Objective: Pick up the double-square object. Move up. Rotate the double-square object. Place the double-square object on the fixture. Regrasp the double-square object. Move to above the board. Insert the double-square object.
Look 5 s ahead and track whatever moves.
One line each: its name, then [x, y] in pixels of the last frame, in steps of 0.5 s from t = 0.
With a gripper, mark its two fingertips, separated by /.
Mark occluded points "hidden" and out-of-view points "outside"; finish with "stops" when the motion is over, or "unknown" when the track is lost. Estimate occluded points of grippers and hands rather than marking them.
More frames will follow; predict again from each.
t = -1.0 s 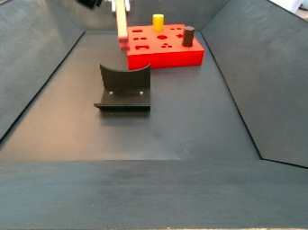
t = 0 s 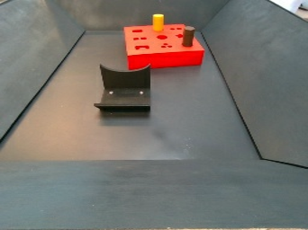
red double-square peg: hidden hidden hidden hidden [153, 0] [153, 6] [145, 8] [142, 12] [139, 17] [137, 21] [137, 26]
gripper: outside outside outside outside outside outside outside outside/[142, 3] [138, 9]/[140, 14] [140, 14]/[141, 20] [138, 22]/[139, 27]

